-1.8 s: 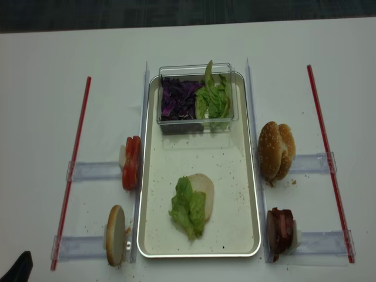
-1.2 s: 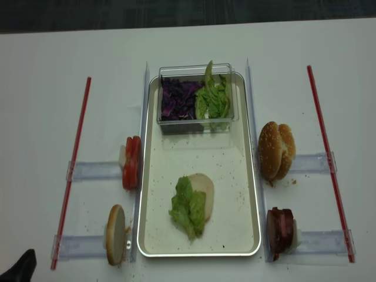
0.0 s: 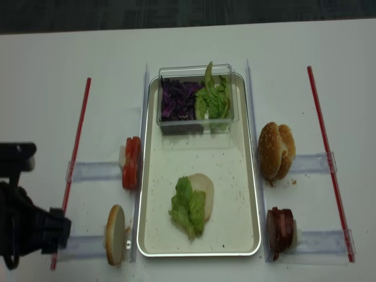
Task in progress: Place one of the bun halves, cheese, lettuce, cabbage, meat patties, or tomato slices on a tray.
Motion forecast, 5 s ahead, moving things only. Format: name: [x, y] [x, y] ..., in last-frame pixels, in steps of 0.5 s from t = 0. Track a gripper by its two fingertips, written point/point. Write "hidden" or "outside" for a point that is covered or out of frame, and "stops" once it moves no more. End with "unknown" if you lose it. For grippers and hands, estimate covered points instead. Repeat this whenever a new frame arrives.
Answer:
black robot gripper: [15, 249]/[58, 246] [30, 202]/[71, 200] [45, 154]/[84, 154] [74, 151]/[112, 154] [101, 149]/[139, 155] [116, 155]/[153, 160] [120, 164]/[155, 166] [126, 166]/[159, 169] [128, 165]/[158, 168] [130, 165]/[147, 167] [132, 165]/[138, 166]

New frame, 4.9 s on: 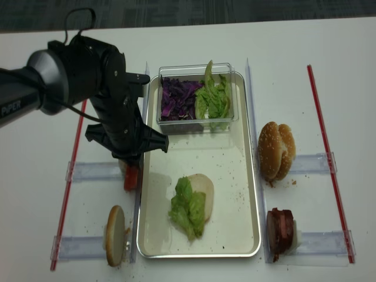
red tomato slice: [135, 162] [139, 160] [143, 159] [152, 161] [179, 176] [196, 170] [197, 175] [198, 185] [197, 192] stops
black robot gripper: [131, 166]/[137, 166] [135, 164]/[141, 165] [139, 163]/[145, 164] [148, 166]/[154, 166] [175, 180]/[180, 177] [192, 176]/[196, 172] [192, 181]/[197, 177] [193, 189]/[198, 187] [193, 195]/[198, 192] stops

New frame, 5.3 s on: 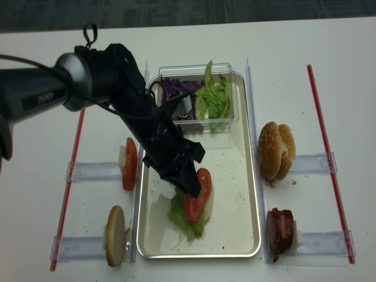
red tomato slice: [197, 195] [197, 198] [192, 199] stops
black robot gripper: [193, 197]/[198, 195] [187, 196]/[199, 198] [177, 198]/[198, 200] [172, 199]/[199, 203] [168, 199]/[197, 203] [168, 171]/[197, 178] [176, 138]/[207, 144] [165, 126]/[197, 135] [135, 117]/[169, 127] [107, 107]/[141, 117] [62, 101]/[99, 106]

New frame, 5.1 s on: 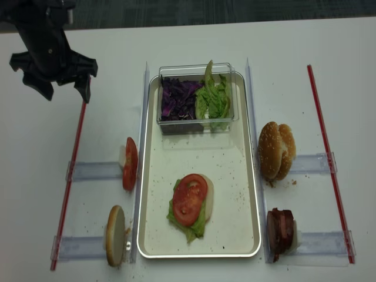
black robot gripper: [50, 100]/[88, 103] [37, 97]/[77, 99] [14, 170]/[59, 172] [0, 243]/[34, 242] [0, 254]/[27, 251] [0, 257]/[17, 255] [0, 252]/[23, 250] [0, 251]/[24, 250] [0, 253]/[27, 251] stops

